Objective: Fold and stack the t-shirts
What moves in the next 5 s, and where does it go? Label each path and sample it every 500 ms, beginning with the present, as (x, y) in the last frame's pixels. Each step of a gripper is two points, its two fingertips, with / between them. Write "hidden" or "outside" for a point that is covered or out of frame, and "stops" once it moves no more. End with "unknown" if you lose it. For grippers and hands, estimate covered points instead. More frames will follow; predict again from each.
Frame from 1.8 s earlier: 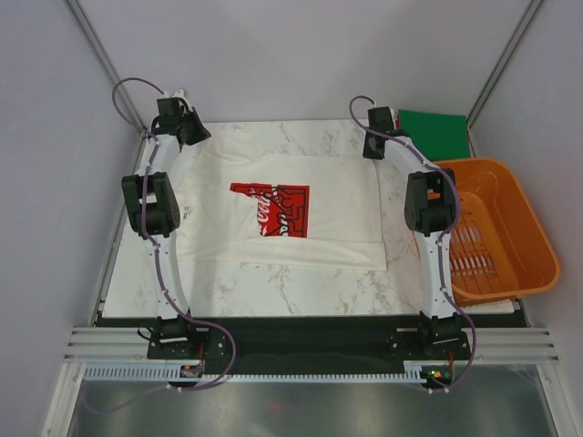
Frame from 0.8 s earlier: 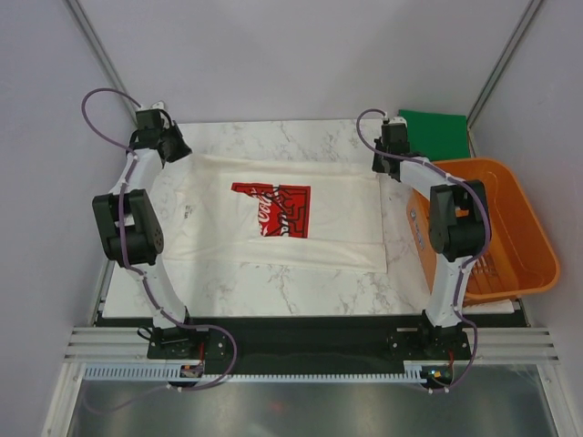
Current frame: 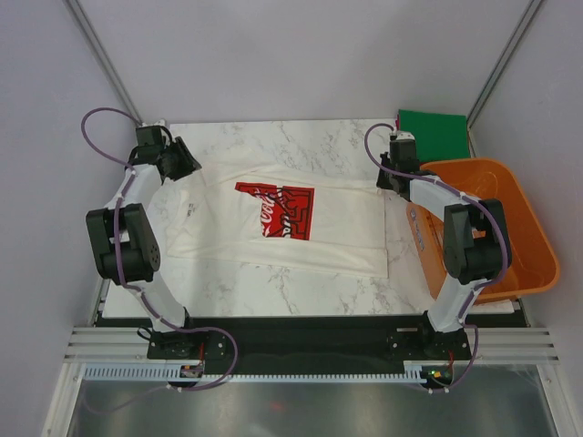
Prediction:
robot's left gripper: (192, 171)/(200, 166) (194, 189)/(202, 184) (199, 177)/(209, 171) (211, 175)/(212, 174) (209, 140)/(209, 140) (202, 158)/(214, 150) (194, 179)/(205, 173) (206, 196)/(215, 191) (209, 191)/(214, 189) (212, 189)/(212, 189) (208, 183)/(208, 183)
robot's right gripper: (381, 181)/(381, 181) (379, 170)/(379, 170) (377, 161)/(377, 161) (377, 160)/(377, 160) (378, 157)/(378, 157) (373, 157)/(380, 158) (361, 188)/(370, 186) (361, 224)/(370, 223) (378, 234)/(385, 234) (379, 240)/(386, 241) (381, 248)/(386, 249)

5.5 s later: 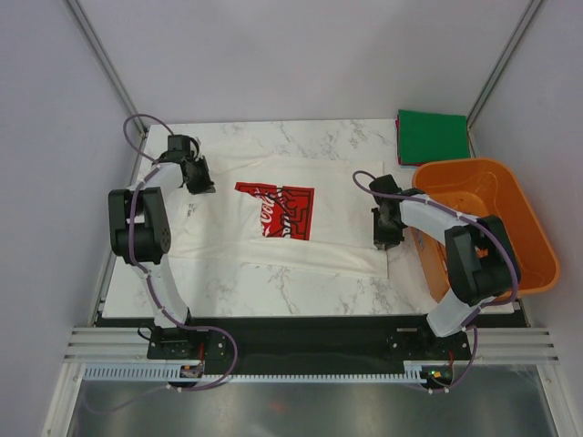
robot's left gripper: (214, 190)/(214, 190) (219, 190)/(219, 190) (199, 190)/(222, 184) (193, 187)/(216, 181) (202, 194)/(212, 192) (205, 196)/(212, 194) (208, 193)/(208, 193) (204, 189)/(204, 189) (200, 187)/(200, 187) stops

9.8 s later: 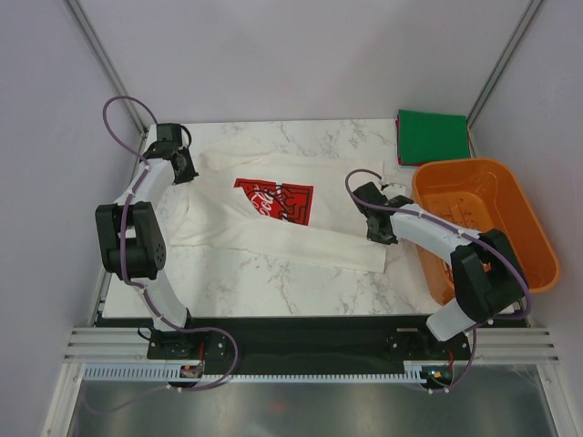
robot's left gripper: (189, 179)/(189, 179) (186, 180)/(186, 180) (184, 180)/(184, 180) (187, 178)/(187, 178) (178, 190)/(191, 184) (199, 223)/(212, 215) (185, 233)/(198, 226) (177, 209)/(192, 199) (169, 199)/(180, 186) (182, 223)/(190, 209) (175, 236)/(183, 223)
robot's right gripper: (384, 241)/(384, 241) (383, 233)/(383, 233) (381, 227)/(381, 227) (381, 227)/(381, 227) (378, 219)/(380, 219) (380, 238)/(380, 238) (380, 237)/(382, 237) (366, 243)/(369, 243) (297, 188)/(301, 187) (245, 198)/(248, 198) (238, 200)/(238, 200)

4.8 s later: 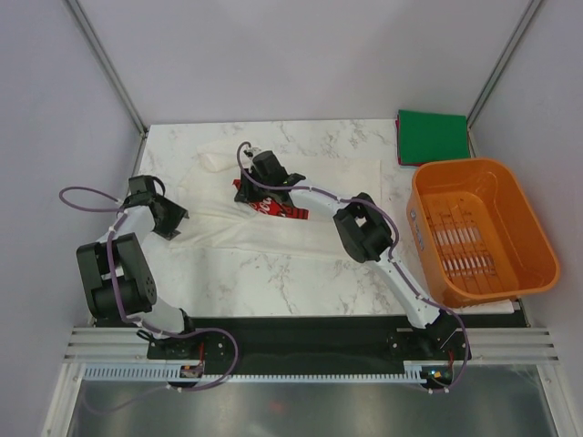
robot's left gripper: (178, 231)/(186, 218) (168, 237)/(176, 225) (166, 239)/(174, 226) (165, 239)/(173, 227) (165, 240)/(173, 227) (163, 240)/(172, 228) (162, 242)/(171, 230) (159, 208)/(170, 193) (181, 153)/(194, 143) (185, 151)/(196, 144) (190, 149)/(198, 144)
robot's right gripper: (236, 201)/(239, 200) (244, 197)/(244, 197) (253, 197)/(253, 197) (240, 181)/(245, 181) (239, 187)/(241, 186) (243, 185)/(243, 185) (246, 183)/(246, 183) (255, 166)/(266, 164) (329, 149)/(340, 148) (346, 160)/(355, 159) (347, 160)/(356, 159)

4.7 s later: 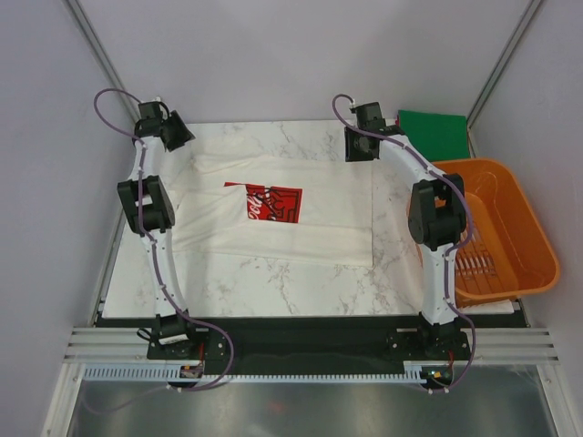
robot's left gripper: (185, 143)/(194, 137) (192, 149)/(200, 145) (198, 150)/(198, 150) (204, 133)/(204, 133) (203, 126)/(203, 126) (203, 127)/(203, 127) (203, 126)/(203, 126) (203, 126)/(203, 126) (203, 125)/(203, 125) (202, 125)/(202, 125) (191, 133)/(191, 133)
robot's right gripper: (347, 160)/(356, 159) (347, 160)/(356, 160) (350, 157)/(360, 157) (363, 157)/(372, 157) (361, 162)/(370, 162) (363, 160)/(372, 160) (370, 160)/(378, 160) (368, 161)/(373, 161) (369, 162)/(369, 162) (371, 159)/(371, 159) (375, 168)/(375, 168)

